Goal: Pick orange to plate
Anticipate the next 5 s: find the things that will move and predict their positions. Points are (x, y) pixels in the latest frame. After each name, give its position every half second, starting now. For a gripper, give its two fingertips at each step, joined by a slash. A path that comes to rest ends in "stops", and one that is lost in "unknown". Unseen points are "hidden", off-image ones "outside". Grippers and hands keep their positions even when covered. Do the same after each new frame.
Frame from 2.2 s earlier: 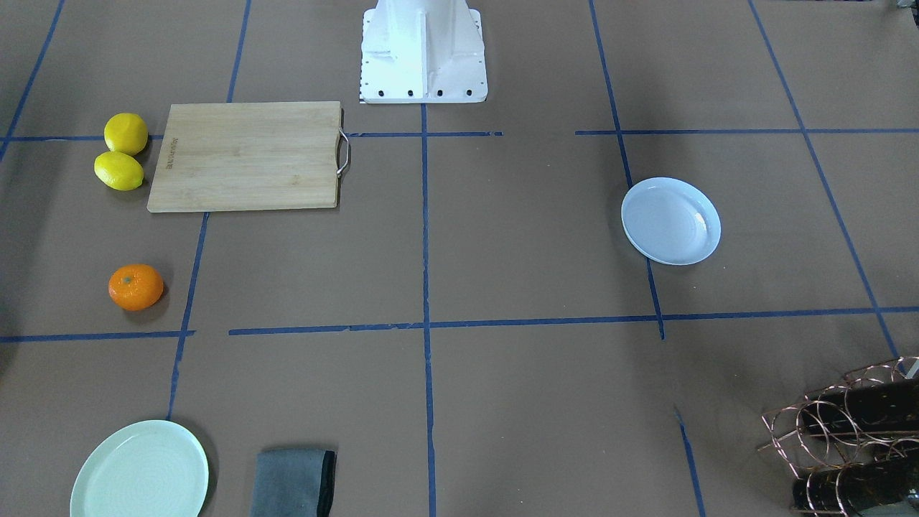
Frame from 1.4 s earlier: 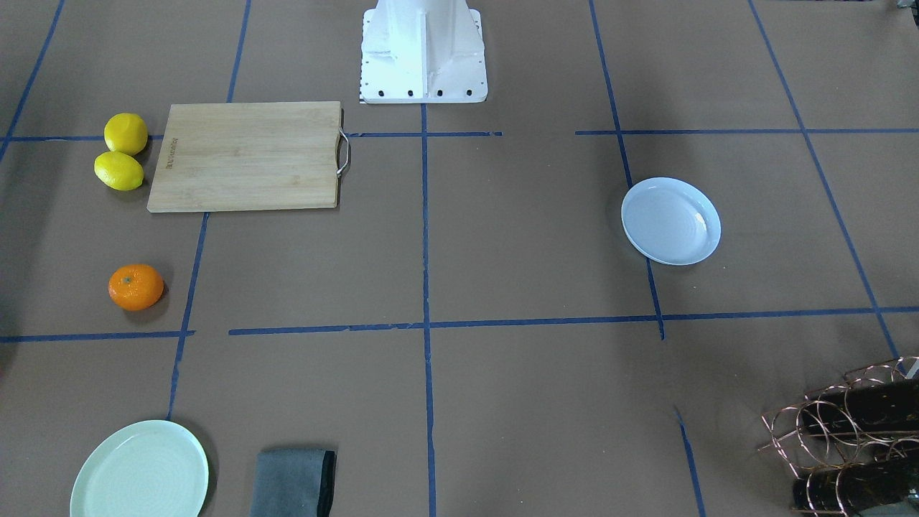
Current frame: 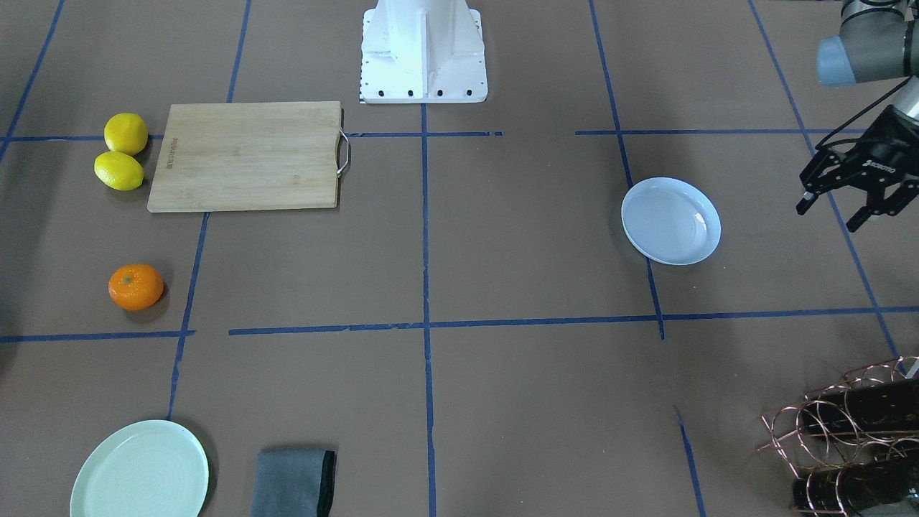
pale blue plate: (671, 221) (671, 221) (671, 221) (670, 222) (659, 222) (618, 220) (544, 240) (461, 265) (428, 276) stops
robot's left gripper: (849, 230)/(799, 212) (765, 240)/(738, 236) (741, 239)/(716, 235) (726, 236)/(704, 232) (709, 233)/(706, 233) (673, 228)/(672, 227) (577, 263)/(576, 263) (495, 285)/(494, 284) (476, 288)/(475, 287) (493, 290)/(464, 280) (579, 265)/(527, 244)

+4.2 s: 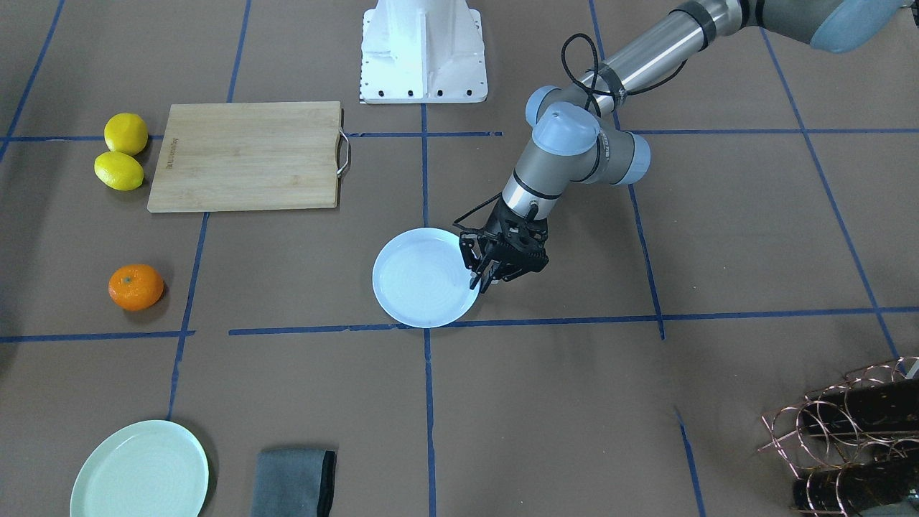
orange: (136, 287) (136, 287) (136, 287) (136, 287) (136, 287) (136, 287) (136, 287) (136, 287) (137, 287) (138, 287) (173, 283)
robot's left gripper: (478, 288)/(473, 287) (522, 286)/(477, 267) (641, 251)/(586, 235) (767, 252)/(708, 241) outside/(860, 221) outside outside stops
robot's right gripper: outside outside outside outside outside (62, 240)/outside (123, 256)/(61, 281) (158, 274)/(101, 292) (161, 277)/(105, 294) (167, 281)/(111, 296) (171, 282)/(125, 296)

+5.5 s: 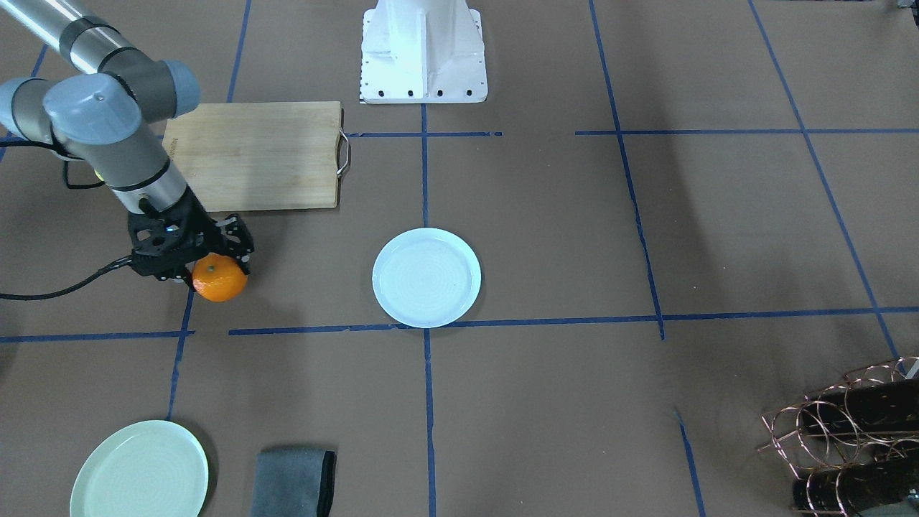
orange: (220, 277) (305, 274) (390, 270) (429, 269) stops
robot's right gripper: (248, 274)/(201, 288) (383, 259)/(336, 267) (448, 275)/(404, 278) (448, 276)/(407, 278) (452, 277)/(405, 279) (443, 282)/(388, 287) (303, 290)/(239, 308) (43, 294)/outside outside outside outside

